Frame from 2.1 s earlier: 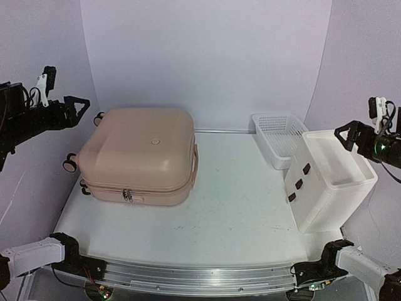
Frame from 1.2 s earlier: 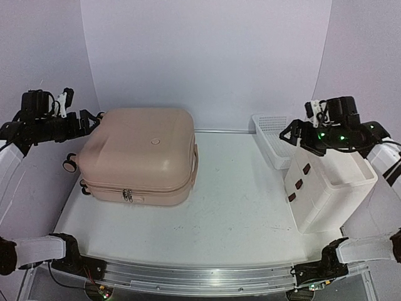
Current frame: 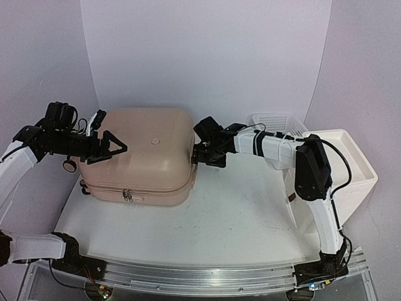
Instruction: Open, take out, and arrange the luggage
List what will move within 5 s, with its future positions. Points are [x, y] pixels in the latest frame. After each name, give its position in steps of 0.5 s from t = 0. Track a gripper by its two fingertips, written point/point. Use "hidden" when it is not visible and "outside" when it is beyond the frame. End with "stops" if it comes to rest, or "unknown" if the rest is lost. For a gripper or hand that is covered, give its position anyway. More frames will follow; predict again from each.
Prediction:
pink hard-shell suitcase: [137, 156] [137, 156] [141, 156] [157, 157] [177, 157] [182, 157] [182, 155] [183, 151] [186, 145] stops
robot's left gripper: [112, 155]/[126, 149] [112, 166]/[125, 159] [112, 168]/[125, 162] [120, 182]/[133, 175] [126, 182]/[142, 176] [129, 164]/[145, 159] [119, 148]/[138, 144] [127, 147]/[142, 140] [130, 150]/[145, 145] stops
robot's right gripper: [197, 159]/[215, 162] [194, 165]/[207, 168] [201, 165]/[203, 165] [224, 160]/[226, 161] [238, 163]/[253, 164] [246, 158]/[271, 156] [178, 207]/[202, 202] [189, 185]/[214, 183] [202, 191]/[216, 187] [196, 183]/[207, 180] [196, 180]/[207, 177]

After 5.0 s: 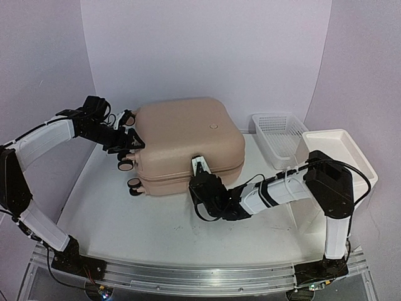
robot's left gripper: [130, 150]/[144, 147] [128, 151]/[144, 149] [130, 154]/[145, 157] [129, 155]/[140, 157] [124, 185]/[137, 187] [119, 174]/[136, 179] [125, 167]/[139, 175] [131, 172]/[137, 173] [125, 143]/[140, 147] [187, 123]/[197, 124] [176, 131]/[187, 133]
robot's right gripper: [196, 180]/[206, 177] [202, 179]/[203, 179] [207, 179]/[207, 179] [210, 179]/[210, 179] [211, 179]/[211, 179] [211, 179]/[211, 179] [211, 179]/[211, 179] [211, 178]/[211, 178] [211, 178]/[211, 178] [209, 179]/[209, 179] [216, 177]/[216, 177]

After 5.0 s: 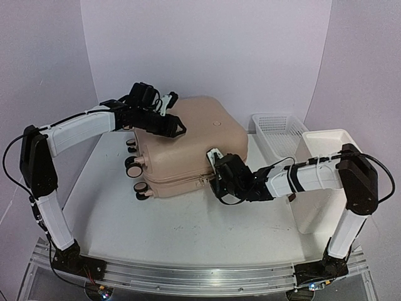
pink hard-shell suitcase: [188, 145] [188, 145] [184, 146] [169, 150] [167, 152] [169, 152] [170, 152] [151, 161] [140, 171] stops
robot's left gripper: [173, 131]/[184, 133] [154, 129]/[164, 130] [169, 124]/[184, 128] [220, 123]/[228, 127] [222, 137]/[226, 140] [210, 133]/[214, 136] [195, 134]/[200, 138] [177, 135]/[190, 143] [196, 131]/[206, 138] [182, 130]/[193, 136] [150, 131]/[165, 138]
robot's right gripper: [218, 177]/[218, 177] [245, 166]/[245, 166] [235, 170]/[235, 170] [193, 190]/[193, 190] [201, 193]/[201, 193] [232, 177]/[232, 177] [230, 157]/[230, 157] [187, 190]/[187, 190] [178, 198]/[178, 198] [160, 211]/[172, 201] [141, 225]/[156, 216]

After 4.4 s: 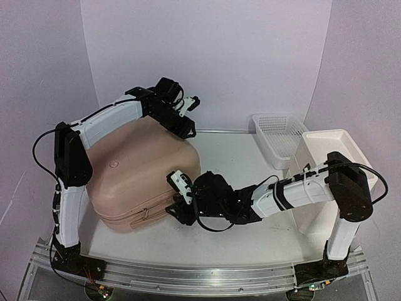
robot's left gripper: [185, 131]/[195, 137] [155, 129]/[170, 136] [131, 145]/[148, 153] [131, 143]/[149, 150] [166, 129]/[179, 133] [188, 131]/[198, 138] [183, 131]/[192, 137] [175, 130]/[185, 137] [160, 137]/[173, 144] [78, 160]/[100, 147] [74, 151]/[95, 141]
robot's right gripper: [167, 209]/[176, 201] [142, 228]/[156, 219] [142, 212]/[154, 209] [144, 210]/[149, 209] [147, 211]/[147, 211] [164, 209]/[164, 209] [190, 194]/[190, 194] [214, 172]/[214, 172] [214, 159]/[214, 159] [209, 167]/[209, 167] [195, 184]/[195, 184]

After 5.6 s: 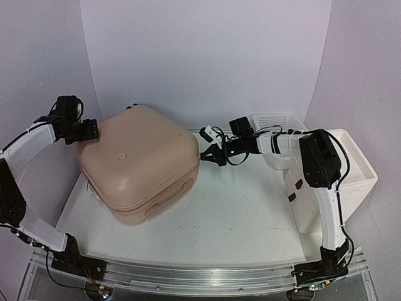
pink hard-shell suitcase: [137, 163] [122, 173] [123, 177] [124, 181] [122, 180] [138, 171] [145, 167] [147, 167] [168, 160] [194, 154] [194, 154]
robot's left gripper: [79, 137]/[99, 133] [125, 125]/[143, 127] [142, 123]/[158, 127] [156, 119]/[171, 122] [151, 119]/[167, 123] [82, 124]/[105, 119] [100, 121]/[117, 114] [104, 134]/[116, 126] [129, 136]/[144, 130] [138, 150]/[151, 151] [189, 202]/[206, 206]
robot's right gripper: [200, 159]/[200, 159] [178, 195]/[178, 195] [180, 209]/[180, 209] [178, 206]/[178, 206] [181, 192]/[181, 192] [215, 151]/[226, 147] [199, 175]/[221, 175] [172, 166]/[191, 178] [210, 130]/[230, 138] [231, 142]/[254, 143] [235, 147]/[258, 147]

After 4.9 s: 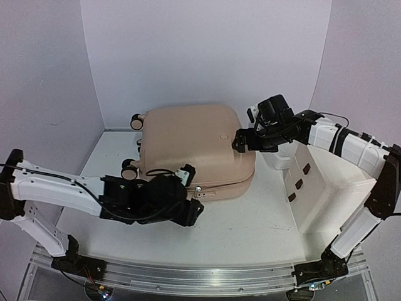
robot's left gripper: [184, 201]/[201, 207] [195, 198]/[209, 198] [187, 195]/[203, 197] [192, 193]/[195, 193] [186, 194]/[187, 194] [141, 192]/[141, 192] [136, 192]/[154, 195] [174, 200]/[188, 201] [174, 195]/[188, 197] [161, 197]/[181, 197] [169, 197]/[182, 197]
robot's right gripper: [234, 145]/[257, 146] [241, 148]/[264, 149] [244, 150]/[267, 150] [244, 151]/[267, 151] [244, 150]/[268, 150] [247, 151]/[270, 150] [245, 161]/[268, 157] [240, 161]/[263, 157] [240, 160]/[263, 156] [239, 158]/[263, 155] [241, 156]/[264, 153]

